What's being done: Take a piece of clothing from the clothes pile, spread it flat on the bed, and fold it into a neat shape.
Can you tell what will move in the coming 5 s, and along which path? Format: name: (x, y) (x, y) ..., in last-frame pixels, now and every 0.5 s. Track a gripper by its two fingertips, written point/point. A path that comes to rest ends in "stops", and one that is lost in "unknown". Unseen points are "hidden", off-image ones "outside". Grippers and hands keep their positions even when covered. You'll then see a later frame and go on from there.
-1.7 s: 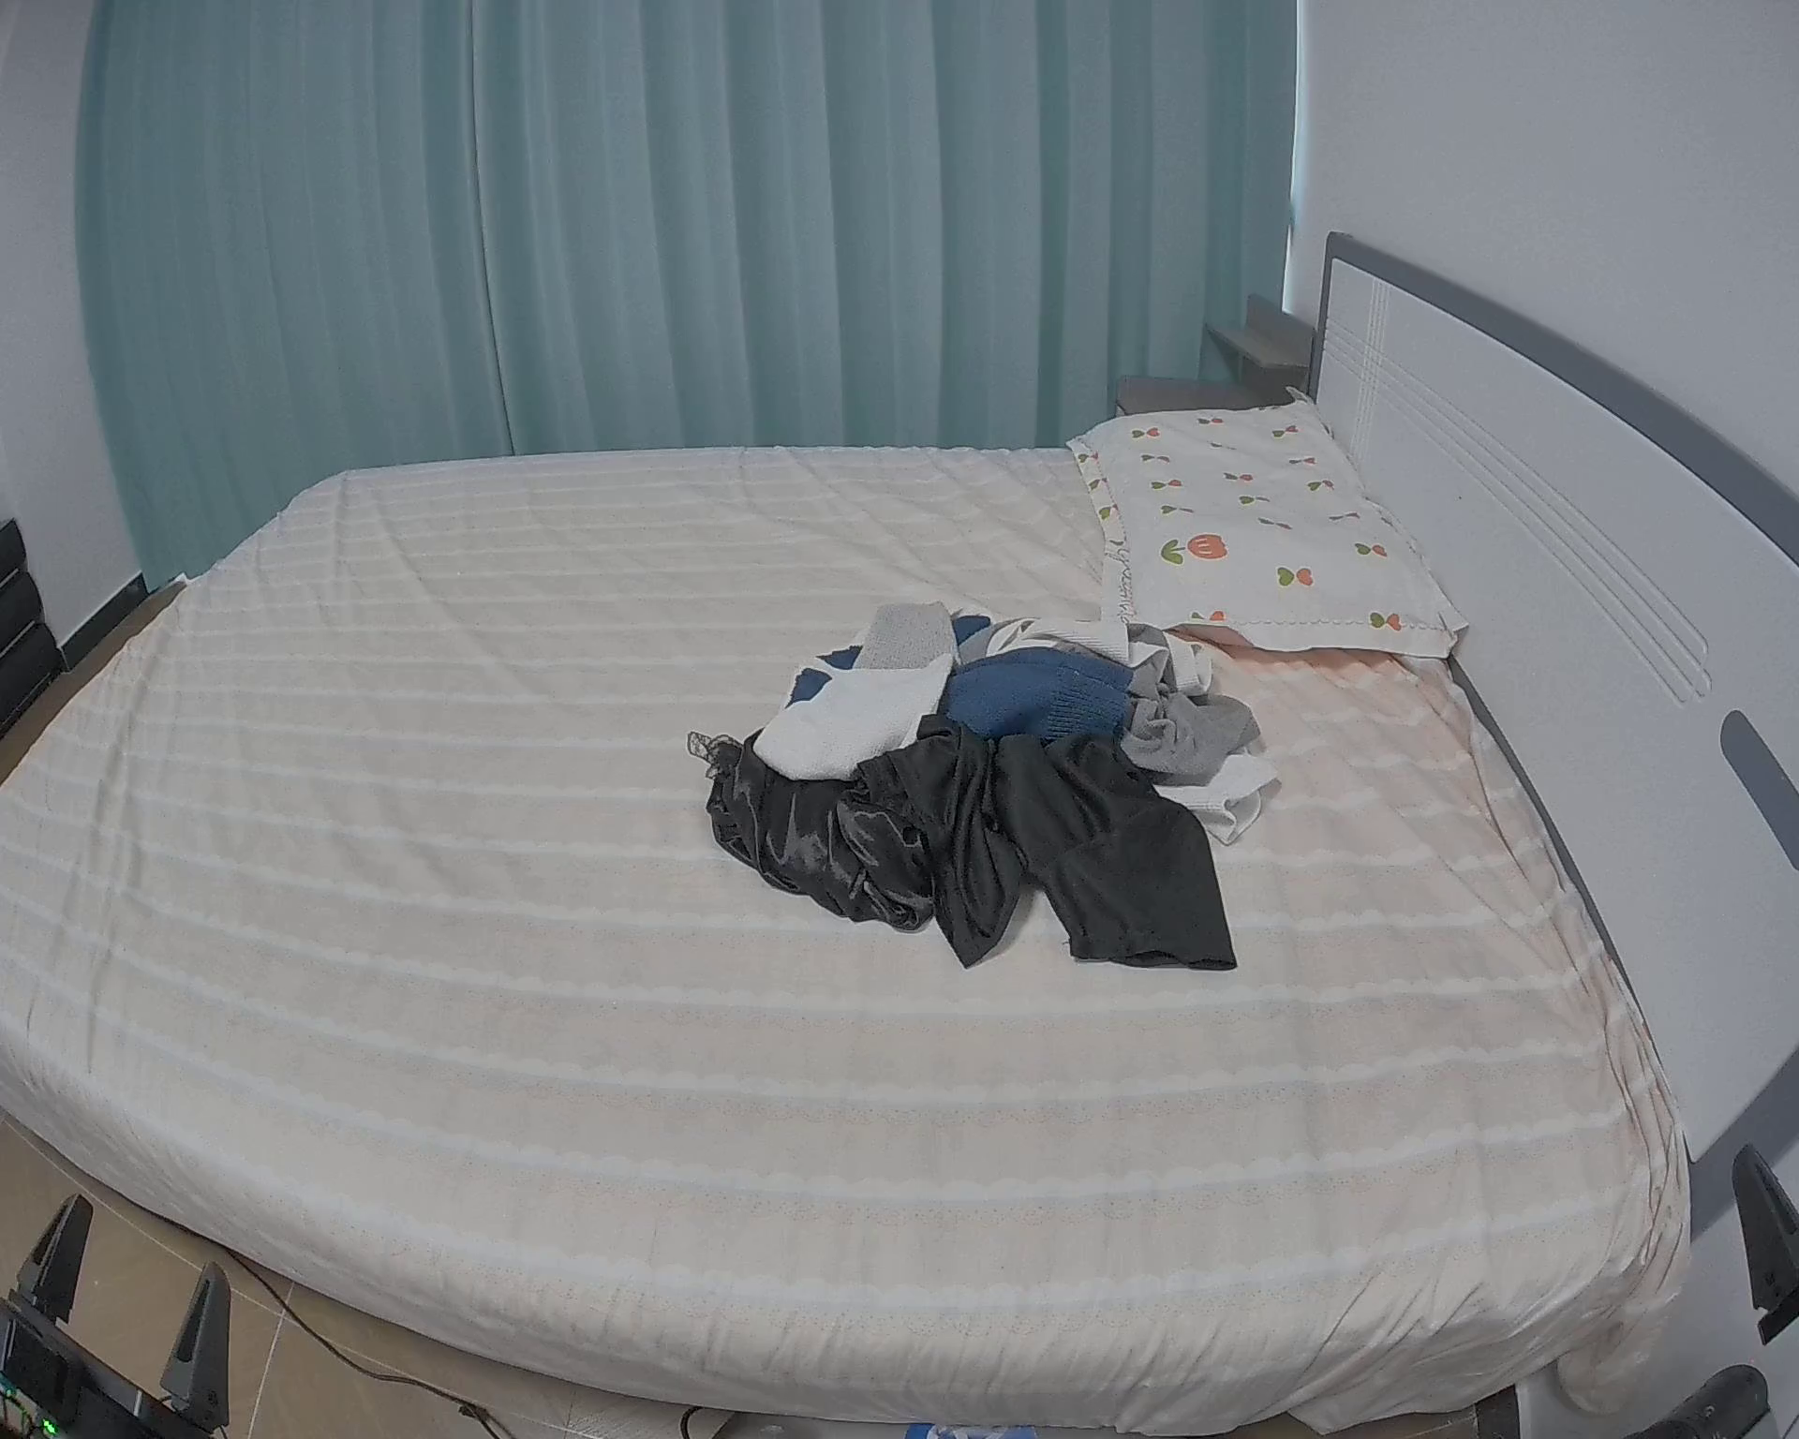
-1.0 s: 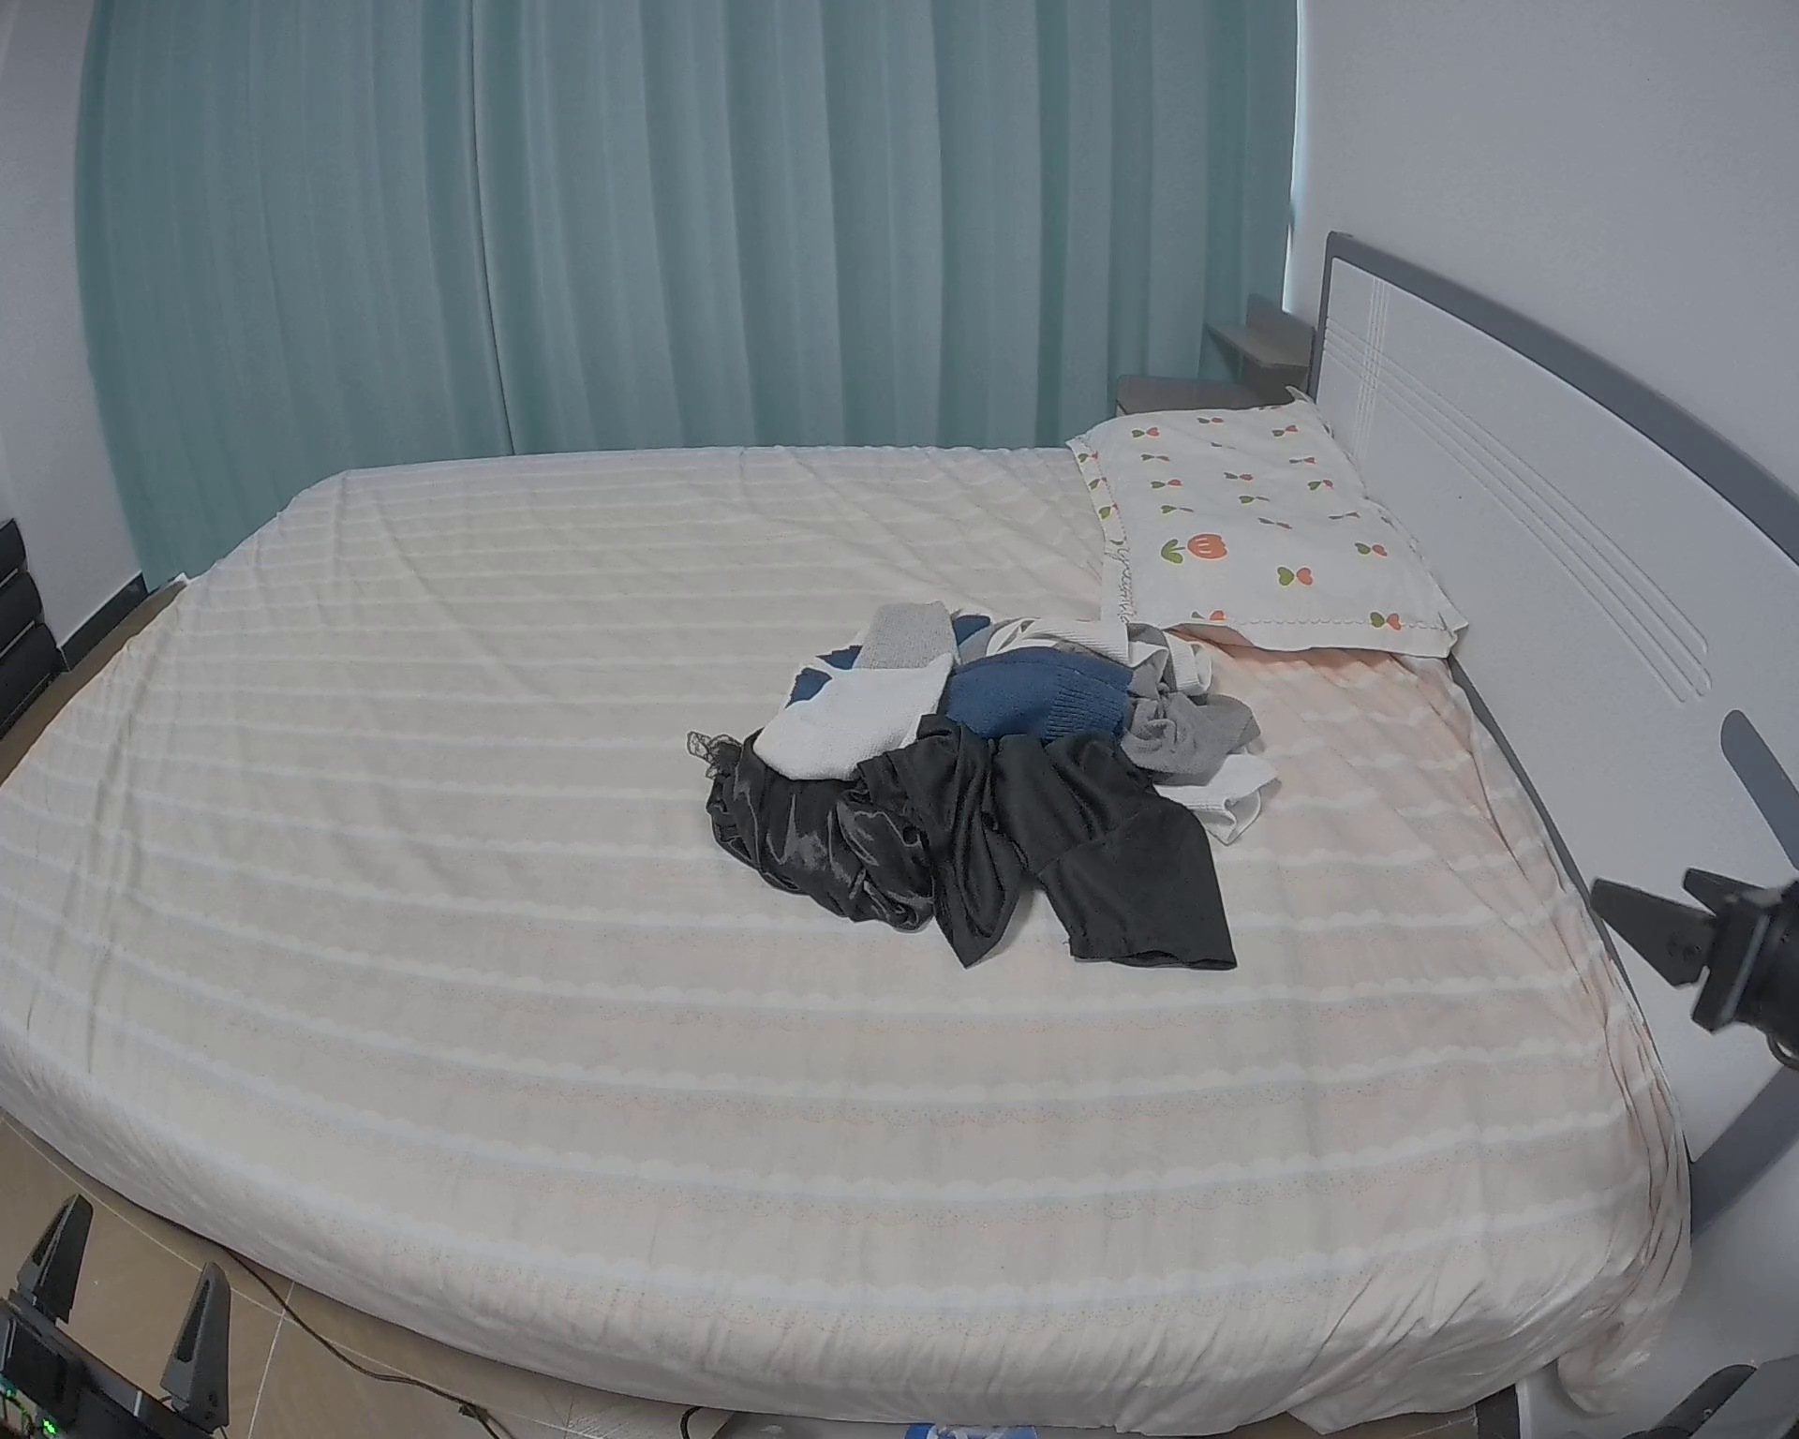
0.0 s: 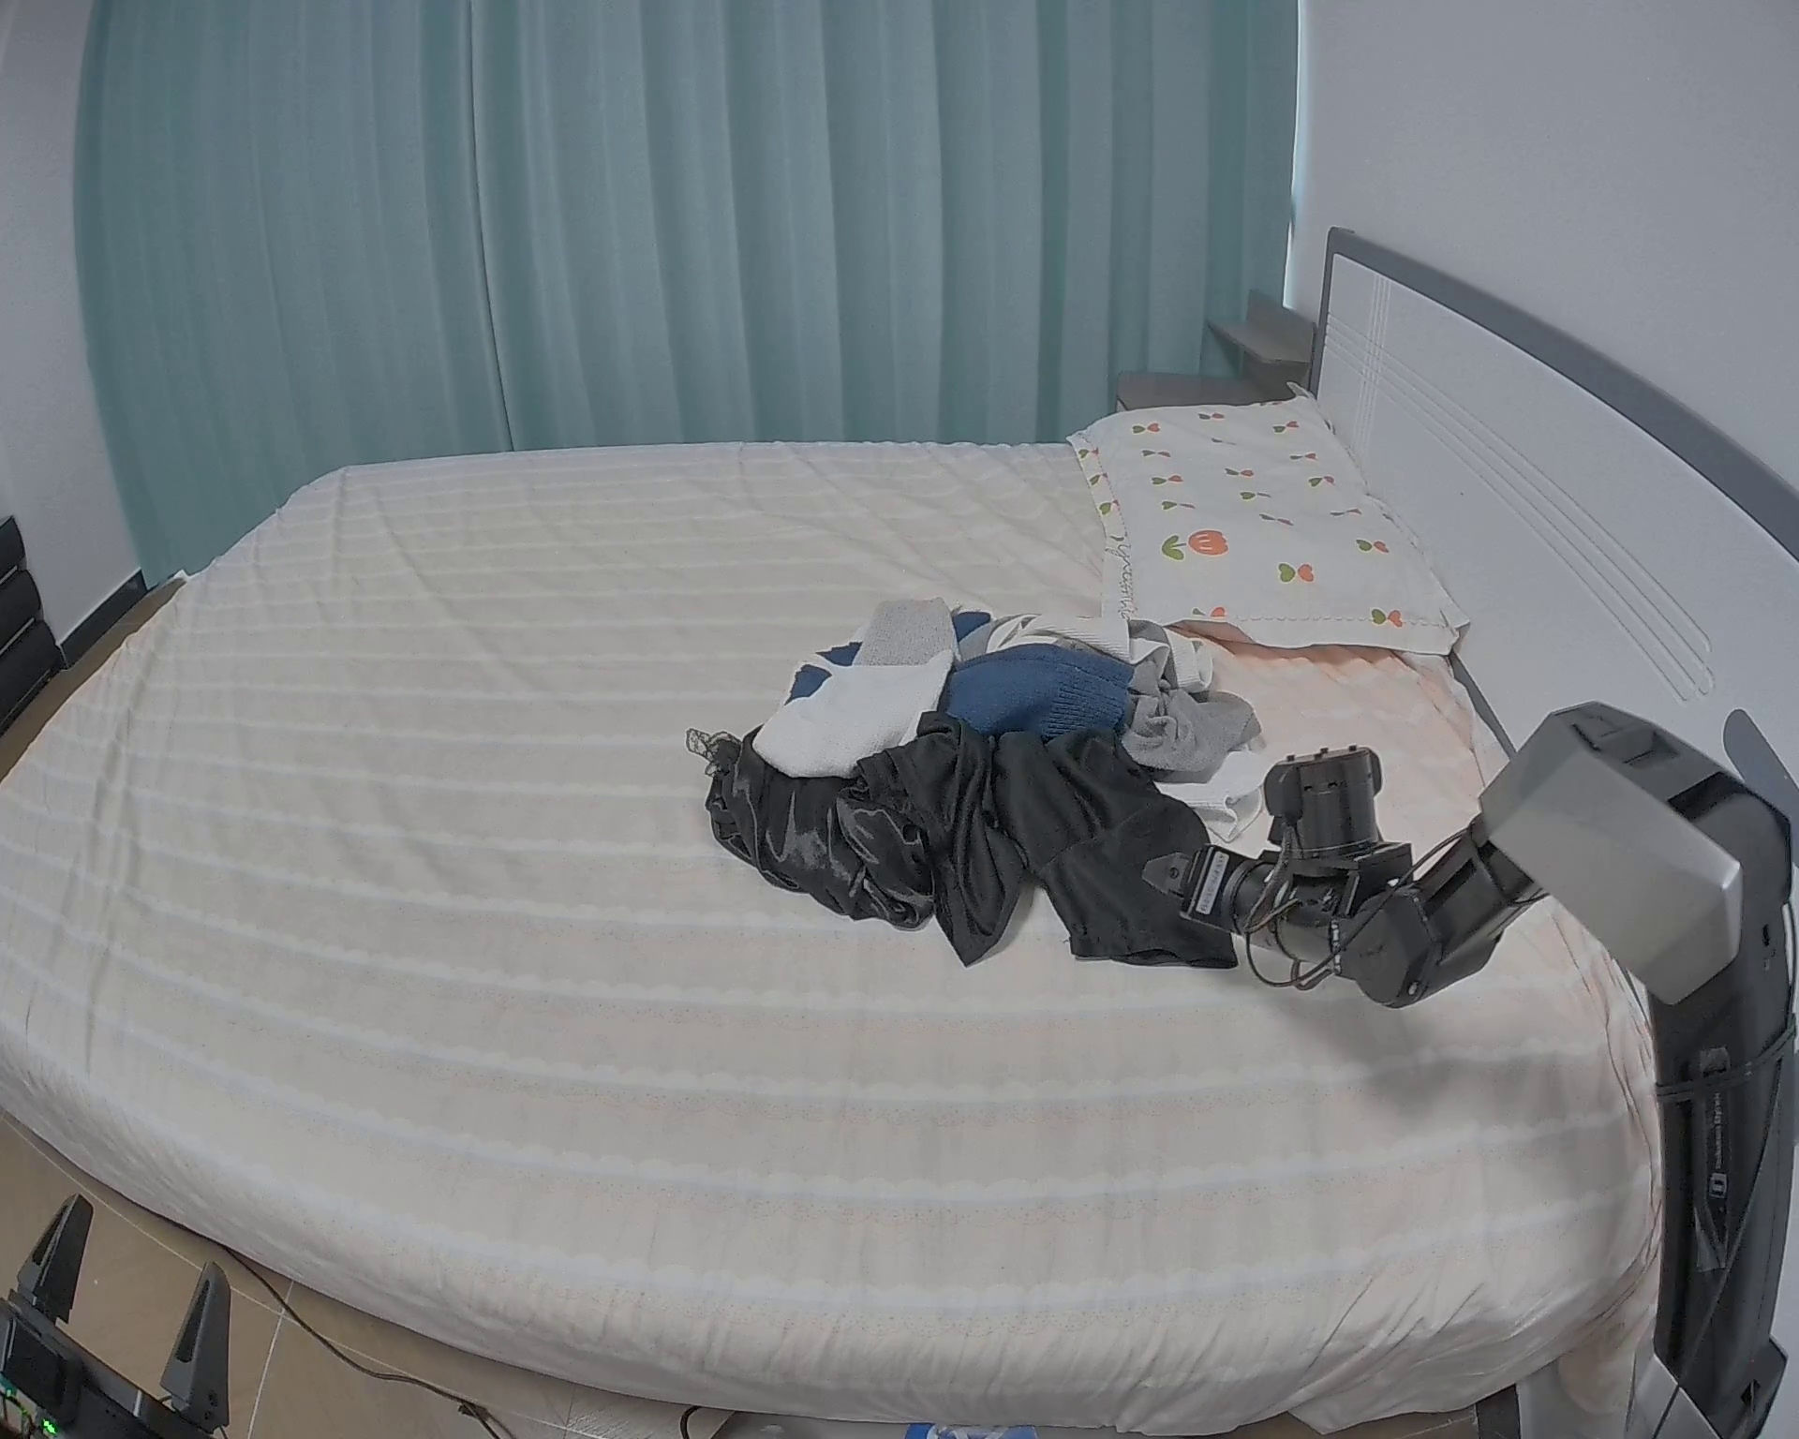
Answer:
black T-shirt: (1051, 832) (1049, 832) (1046, 832) (1042, 838) (1059, 856) (1090, 882) (1109, 906) (1105, 921) (1100, 922) (1083, 893) (1100, 904)
robot's left gripper: (85, 1200)/(214, 1267) (86, 1200)/(214, 1267) (85, 1200)/(214, 1267) (85, 1200)/(214, 1267) (85, 1200)/(214, 1267) (83, 1197)/(215, 1268) outside/(105, 1114) (281, 988)/(417, 1055) (667, 1024)/(828, 1007) (916, 1016)/(1048, 929) (927, 996)/(1021, 877)
robot's right gripper: (1157, 859)/(1256, 895) (1146, 877)/(1241, 913) (1123, 894)/(1204, 921) (1162, 913)/(1167, 915) (1197, 962)/(1202, 965) (1271, 1007)/(1275, 1011) (1287, 1054)/(1290, 1058) (1269, 1057)/(1271, 1061) (1247, 1046)/(1250, 1049) (1215, 857)/(1216, 861) (1213, 773)/(1214, 777)

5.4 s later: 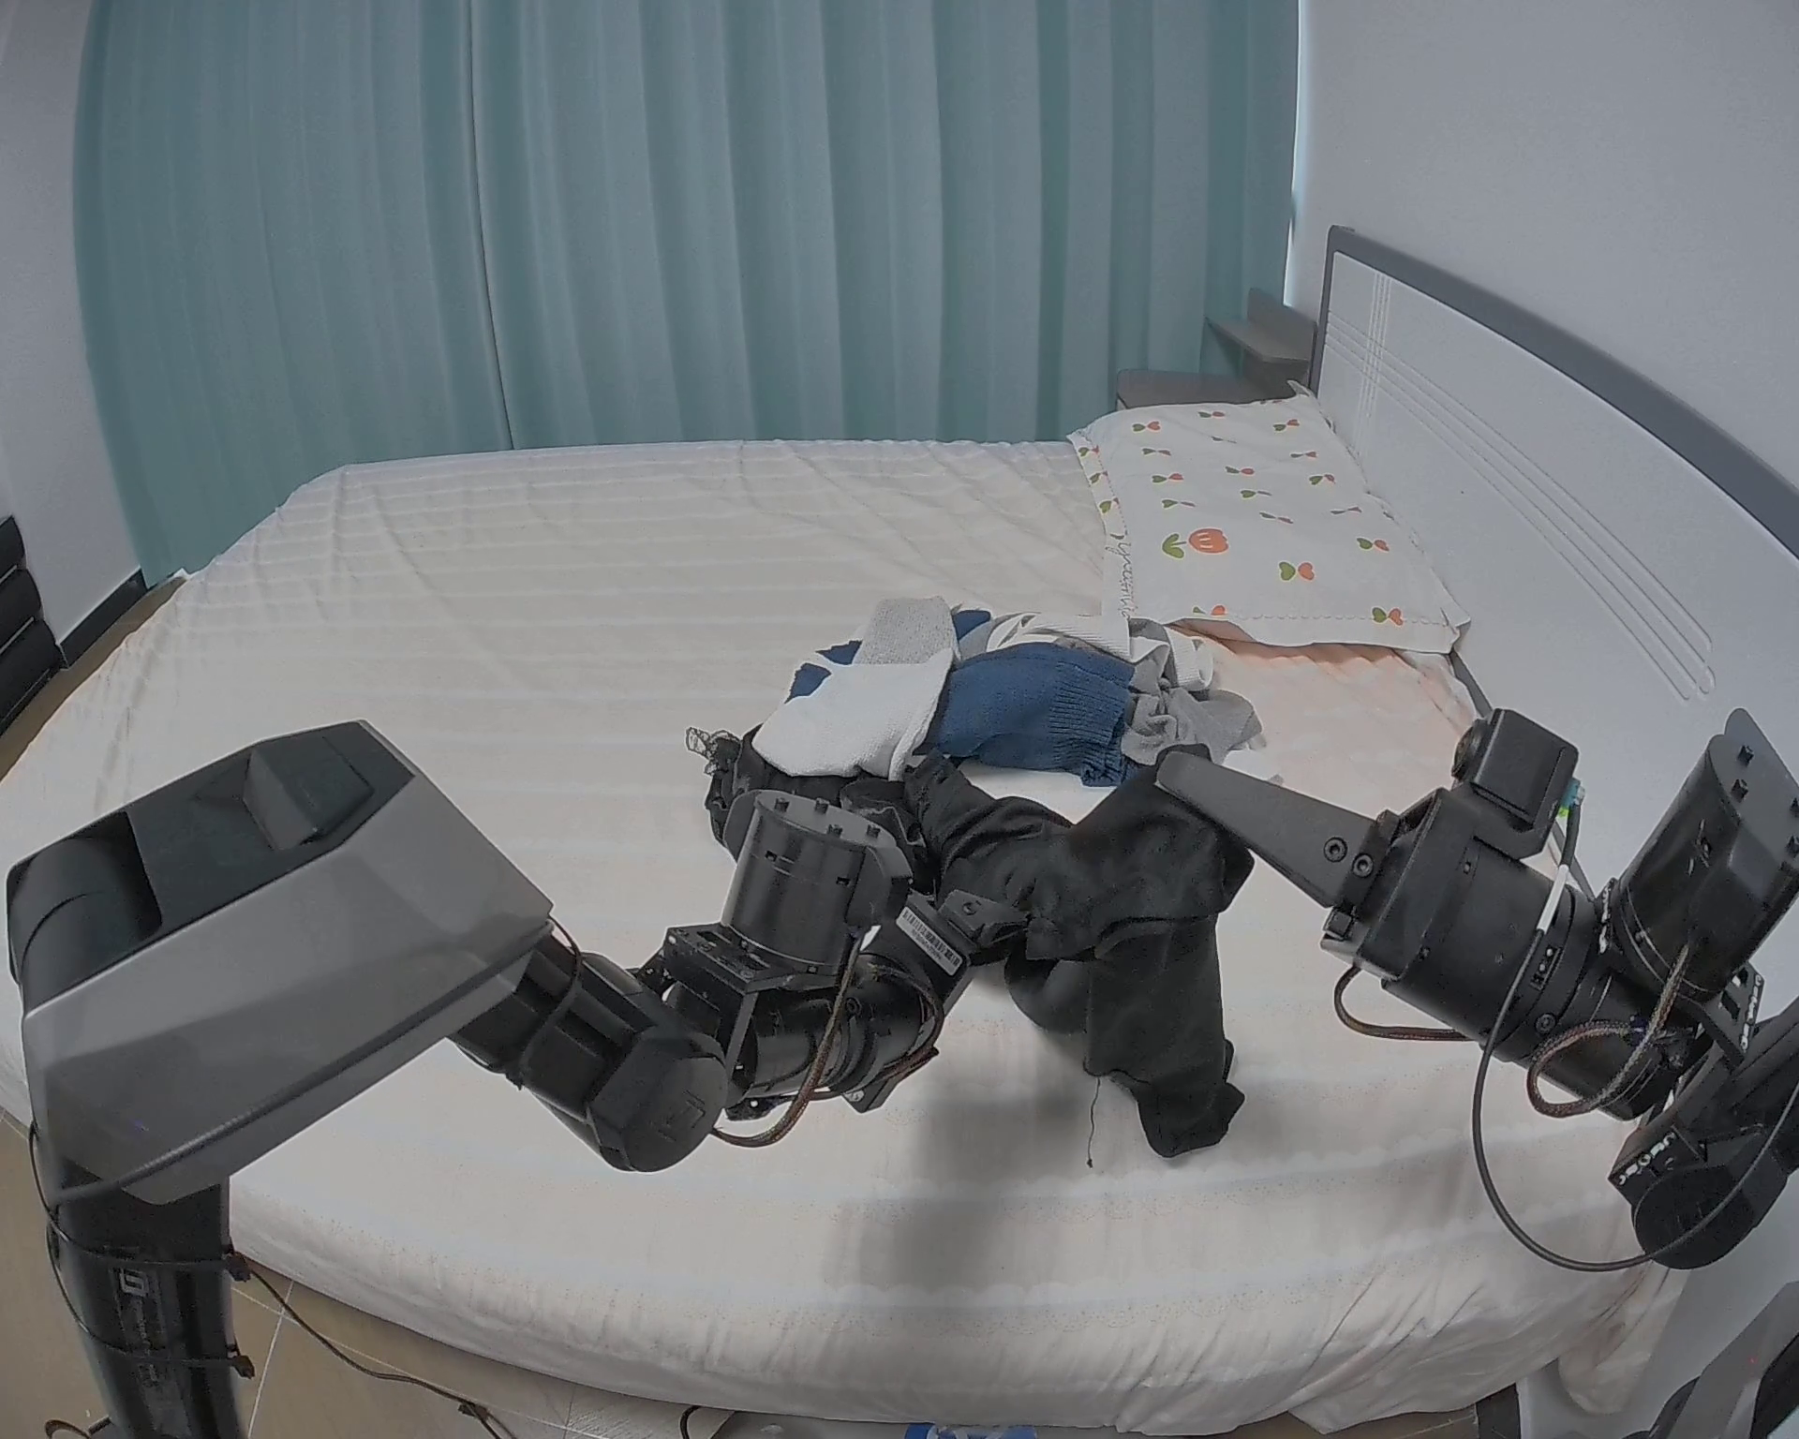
black T-shirt: (1102, 922) (1097, 957) (1096, 975) (1105, 968) (1115, 962) (1123, 980) (1118, 981) (1058, 913) (1012, 852) (984, 1027) (967, 1051)
robot's left gripper: (928, 1039)/(1013, 919) (879, 1000)/(939, 873) (855, 1077)/(932, 953) (861, 1037)/(940, 908) (909, 1034)/(986, 905) (957, 973)/(994, 902) (929, 963)/(933, 954) (817, 772)/(821, 761) (758, 687)/(762, 675) (779, 896)/(783, 887) (778, 988)/(783, 979)
robot's right gripper: (1182, 752)/(1183, 755) (1184, 773)/(1183, 775) (1188, 831)/(1189, 833) (1184, 882)/(1185, 883) (1215, 794)/(1213, 795) (1279, 795)/(1273, 795) (1282, 747)/(1280, 749) (1210, 600)/(1212, 604) (1278, 468)/(1282, 472) (1244, 827)/(1247, 831) (1224, 933)/(1228, 937)

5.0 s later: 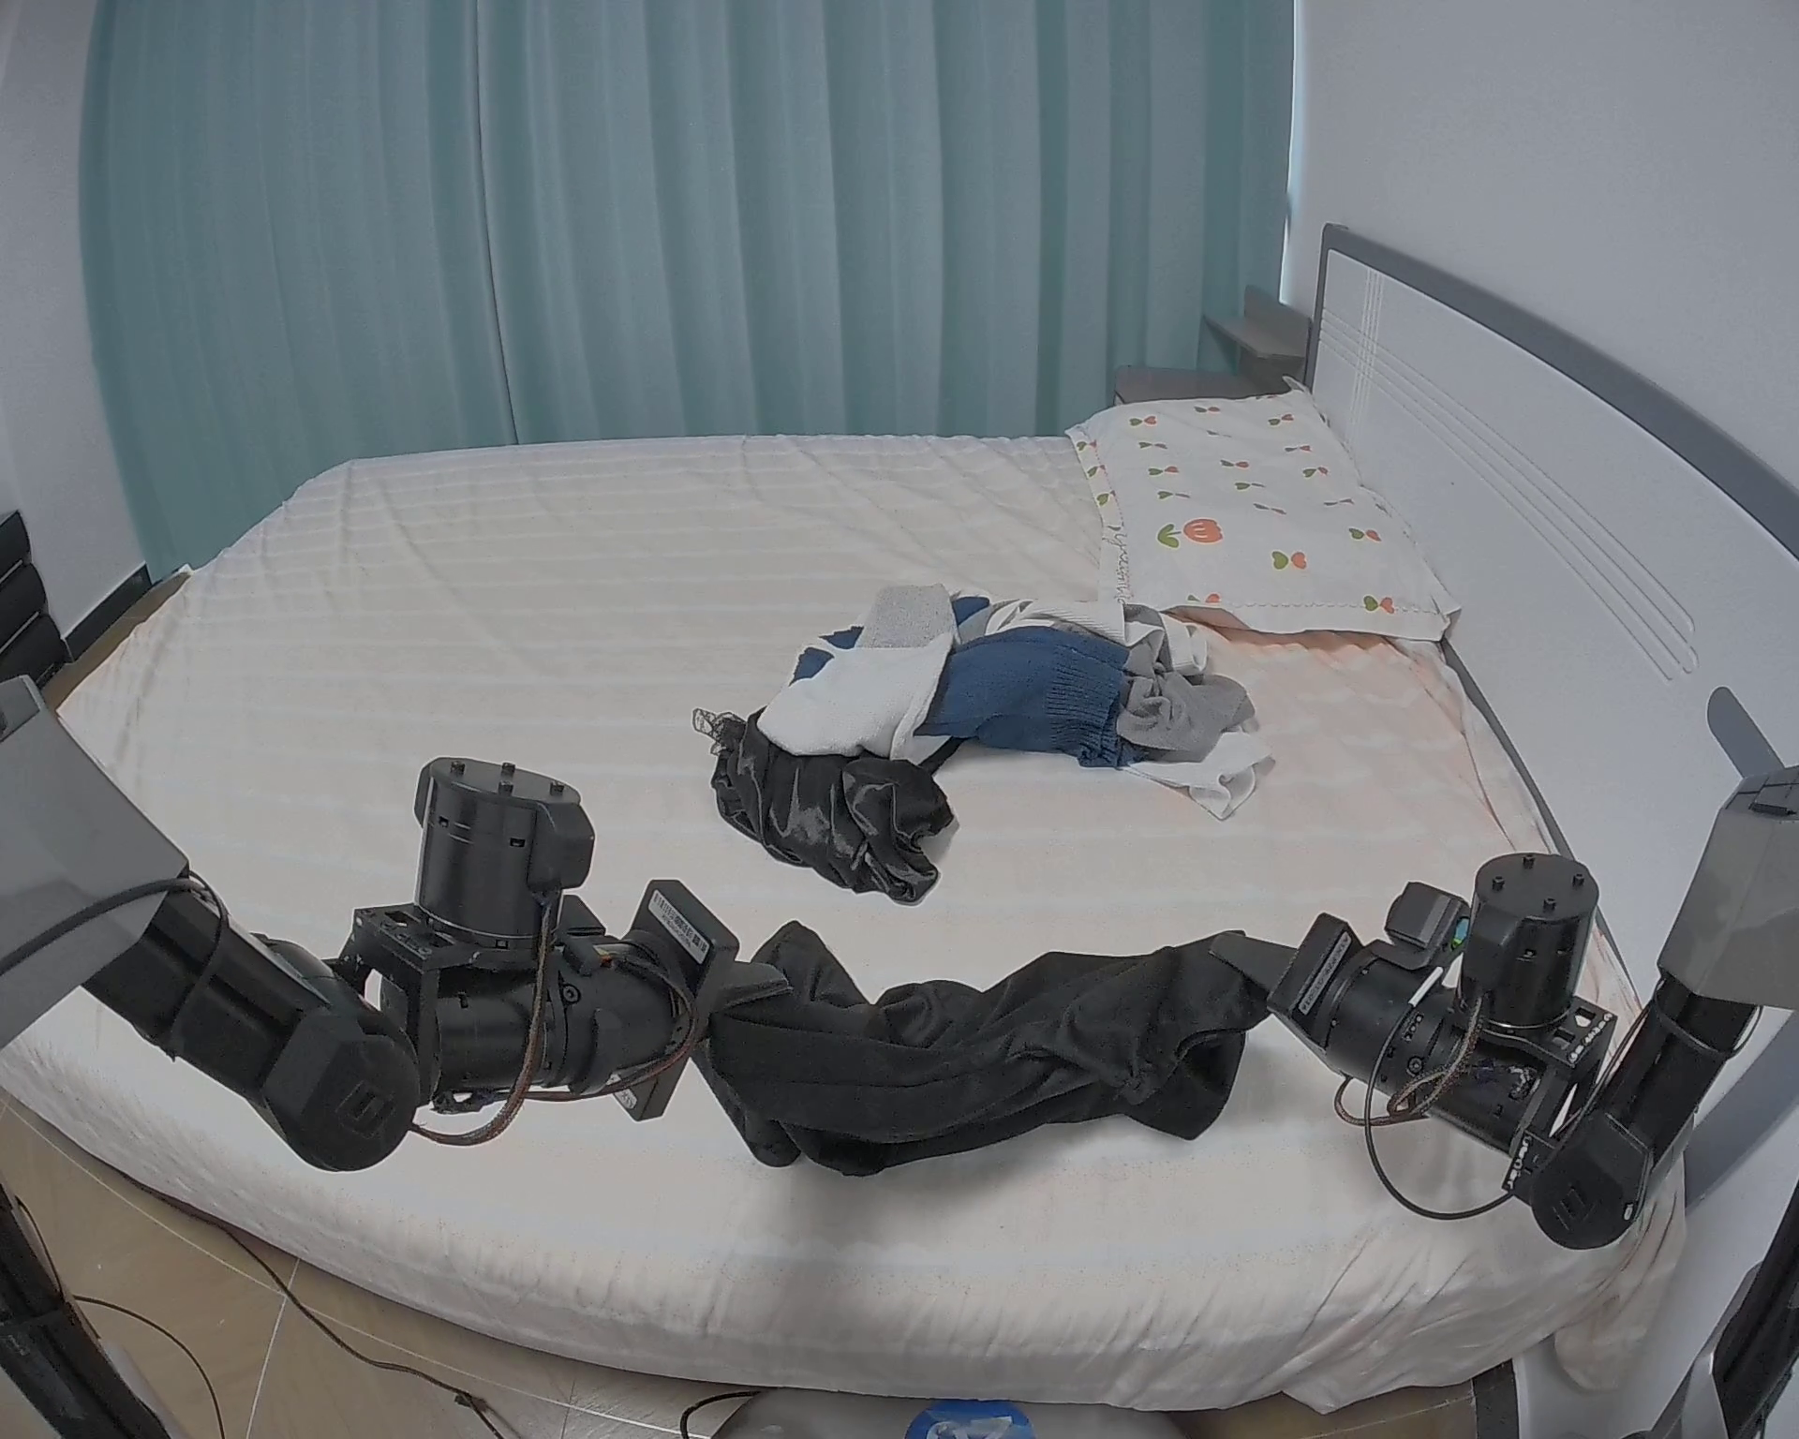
black T-shirt: (967, 1051) (961, 1046) (1012, 1040) (1042, 1039) (1056, 1048) (1061, 1053) (1063, 1059) (1062, 1063) (1046, 1065) (1054, 987) (1047, 909)
robot's left gripper: (778, 988)/(783, 979) (741, 986)/(745, 978) (732, 975)/(736, 966) (729, 978)/(733, 969) (732, 980)/(735, 971) (732, 974)/(735, 964) (730, 977)/(734, 968) (730, 975)/(734, 966) (740, 1012)/(744, 1003) (691, 869)/(695, 857) (640, 650)/(644, 637)
robot's right gripper: (1224, 933)/(1228, 937) (1230, 933)/(1234, 937) (1245, 890)/(1249, 894) (1239, 897)/(1243, 901) (1227, 902)/(1231, 906) (1219, 894)/(1223, 899) (1206, 892)/(1210, 896) (1204, 900)/(1207, 904) (1233, 927)/(1236, 931) (1421, 729)/(1422, 735) (1551, 327)/(1552, 336)

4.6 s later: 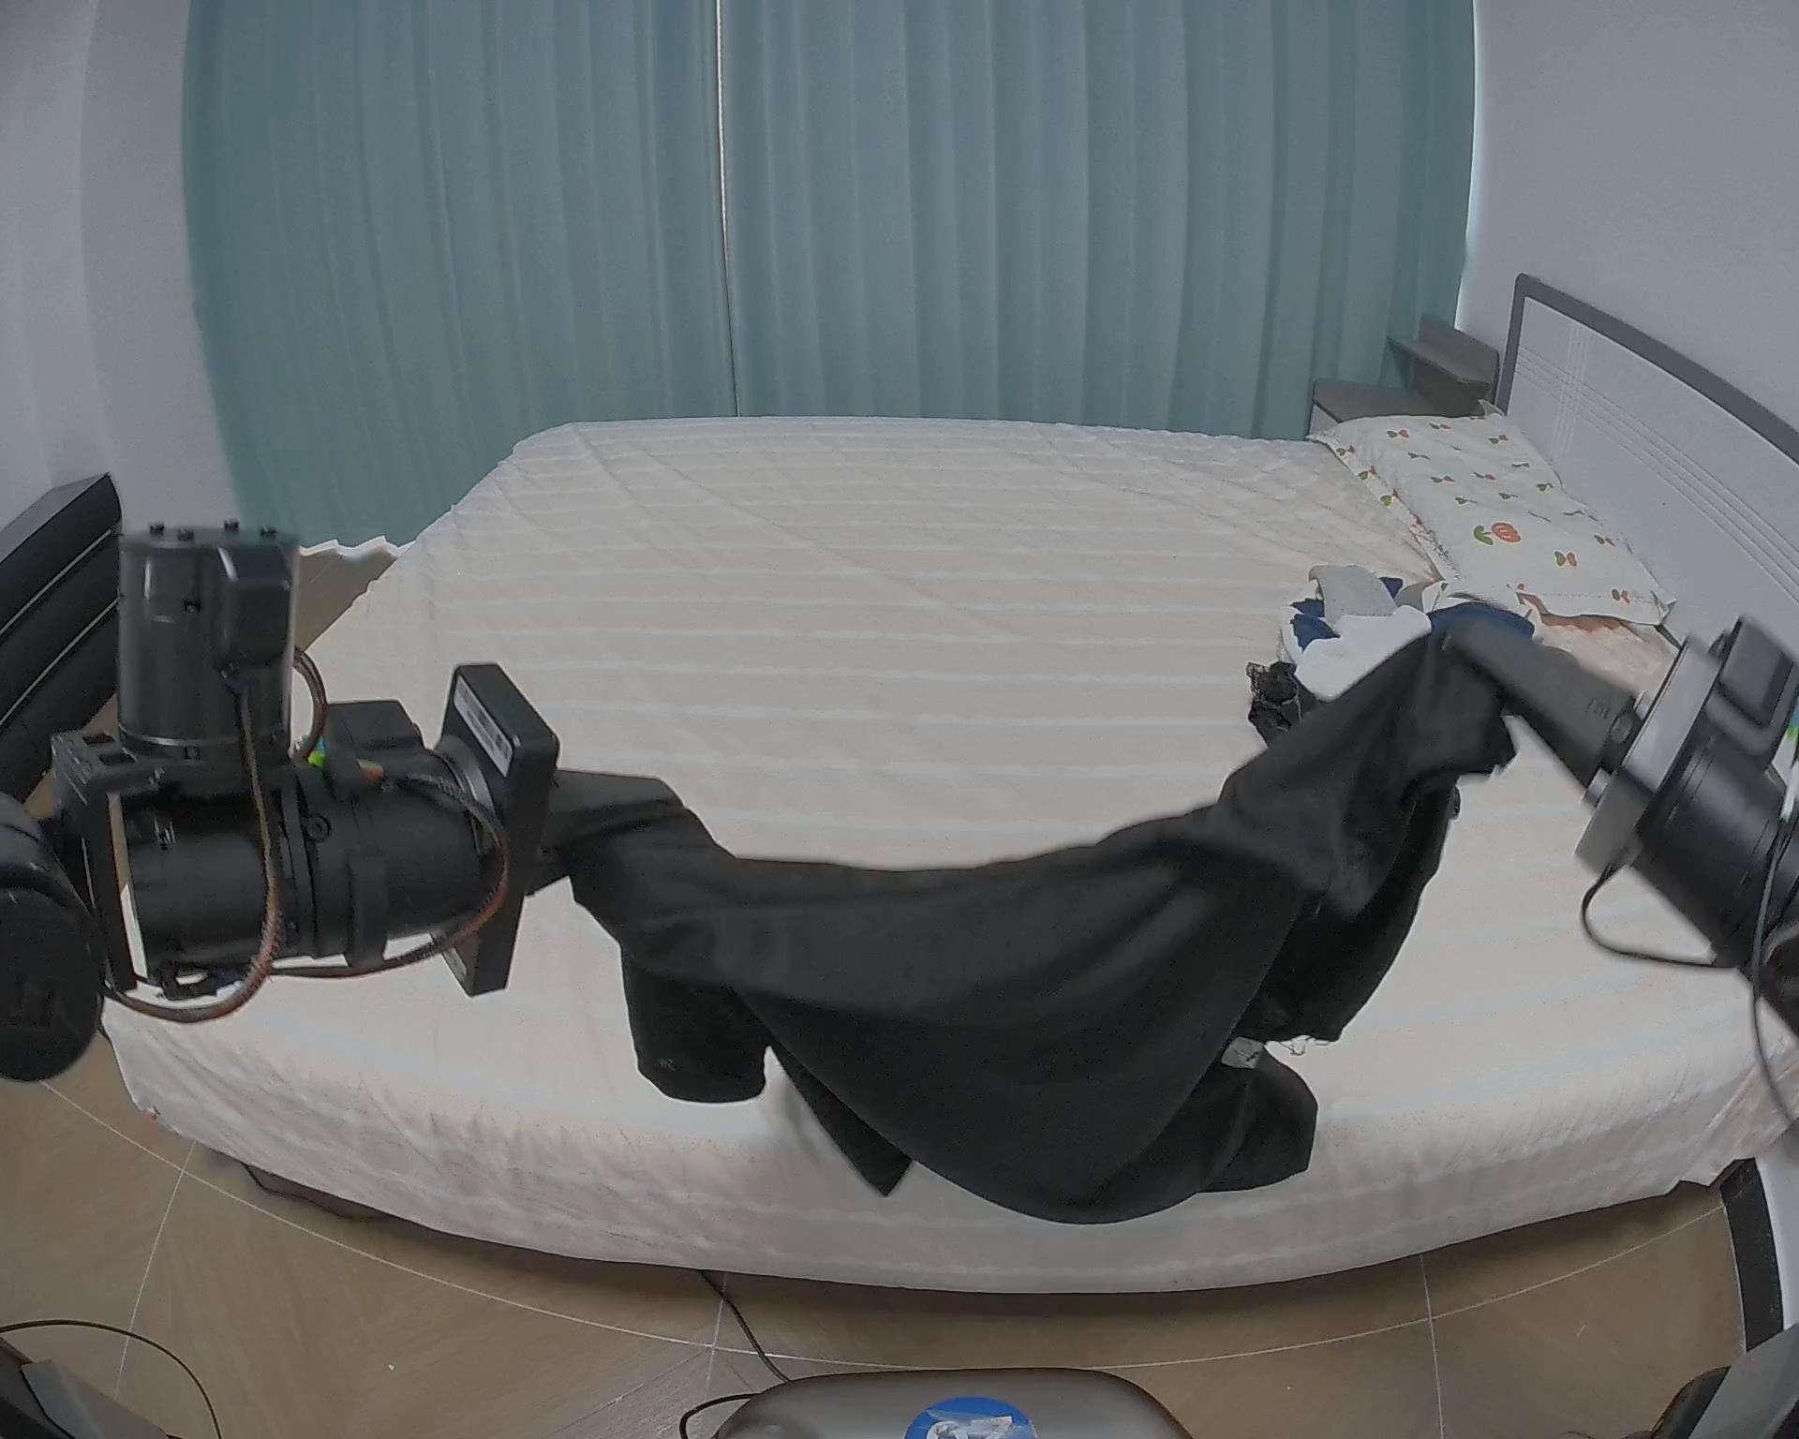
black T-shirt: (1057, 967) (1045, 895) (1042, 881) (1042, 924) (1024, 1020) (1018, 1054) (1018, 1054) (1018, 1054) (1018, 1053) (1012, 1045) (989, 1020)
robot's left gripper: (671, 807)/(675, 795) (654, 657)/(658, 645) (725, 679)/(729, 669) (761, 722)/(764, 714) (756, 802)/(791, 712) (686, 808)/(729, 693) (675, 886)/(732, 780) (707, 934)/(779, 840) (734, 937)/(788, 878) (722, 879)/(726, 875) (606, 736)/(609, 731)
robot's right gripper: (1476, 612)/(1476, 619) (1509, 353)/(1511, 361) (1383, 347)/(1386, 353) (1283, 443)/(1288, 447) (1202, 594)/(1271, 642) (1228, 771)/(1313, 814) (1282, 850)/(1359, 900) (1307, 879)/(1356, 956) (1289, 916)/(1338, 989) (1284, 934)/(1334, 1004) (1283, 936)/(1333, 1006)

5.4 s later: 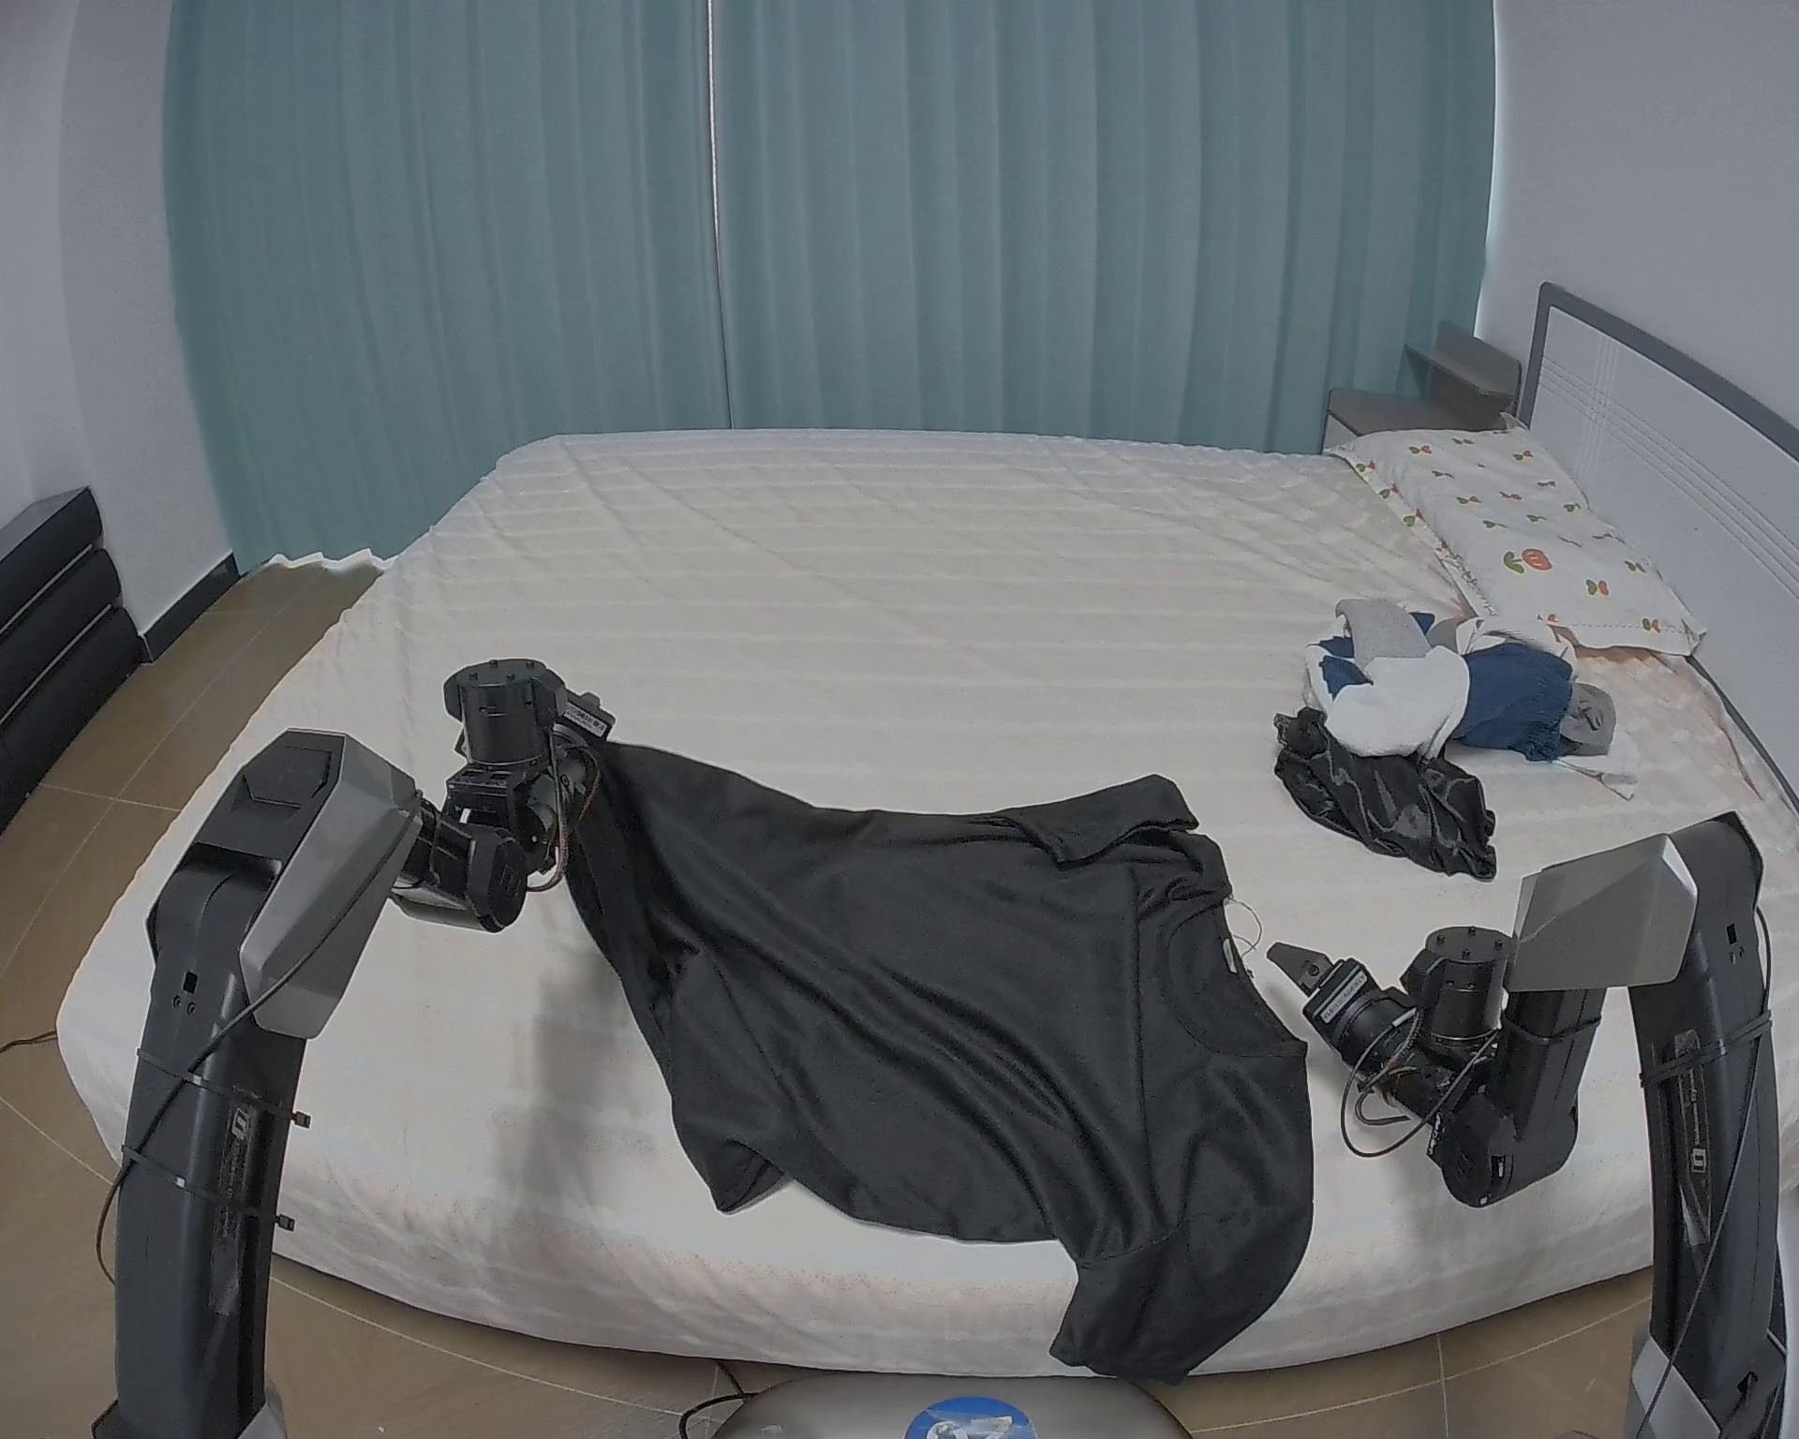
black T-shirt: (975, 1020) (975, 1029) (975, 1029) (975, 1029) (987, 1017) (1013, 1004) (1015, 1006) (1015, 1006) (1013, 984) (1010, 969) (1006, 956)
robot's left gripper: (567, 750)/(593, 703) (559, 827)/(602, 732) (588, 890)/(627, 788) (592, 896)/(632, 794) (593, 897)/(634, 795) (594, 899)/(636, 798) (595, 907)/(638, 805) (595, 911)/(640, 810) (612, 973)/(670, 870) (647, 1050)/(720, 950) (643, 1051)/(715, 951)
robot's right gripper: (1279, 942)/(1332, 1011) (1253, 912)/(1315, 974) (1168, 830)/(1256, 869) (1178, 821)/(1226, 841) (1259, 744)/(1264, 747) (1305, 718)/(1343, 739) (1286, 801)/(1362, 842) (1301, 927)/(1377, 969) (1332, 965)/(1393, 1029) (1291, 1014)/(1356, 1074) (1299, 1027)/(1312, 1039)

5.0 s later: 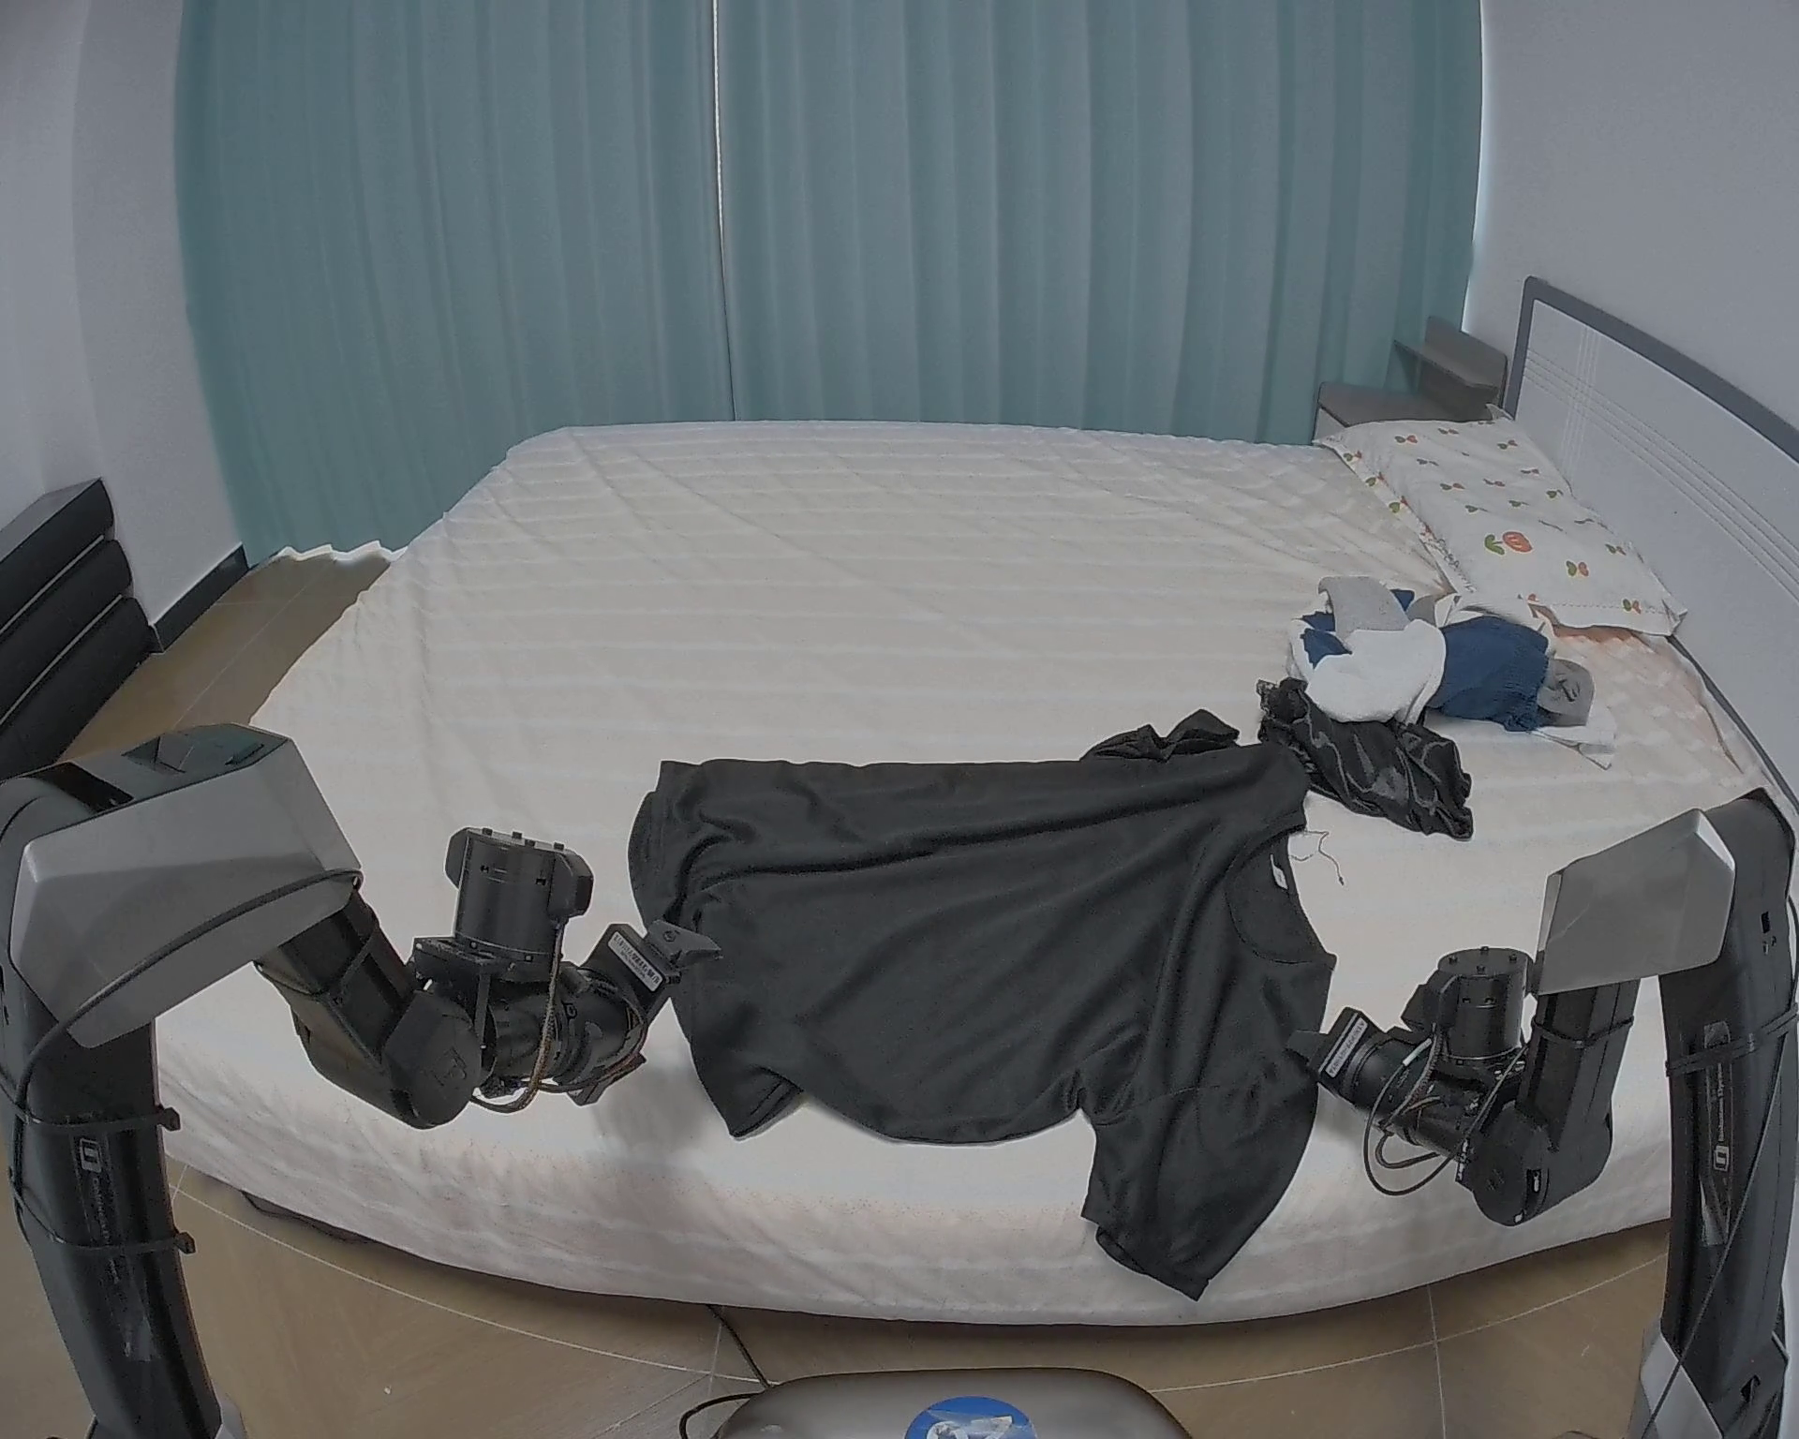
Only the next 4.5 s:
black T-shirt: (1006, 956) (1040, 945) (1068, 938) (1090, 932) (1088, 925) (1086, 919) (1081, 909) stops
robot's left gripper: (643, 1051)/(715, 951) (621, 1063)/(705, 974) (643, 1057)/(730, 971) (676, 1041)/(767, 960) (681, 1030)/(785, 963) (724, 996)/(781, 966) (692, 863)/(696, 858) (679, 871)/(691, 856) (646, 905)/(713, 818) (619, 899)/(680, 805)
robot's right gripper: (1299, 1027)/(1312, 1039) (1418, 989)/(1421, 993) (1482, 955)/(1484, 960) (1485, 946)/(1488, 950) (1478, 954)/(1480, 958) (1476, 957)/(1478, 961) (1469, 944)/(1471, 948) (1469, 930)/(1472, 934) (1465, 938)/(1467, 942) (1439, 939)/(1480, 1009)

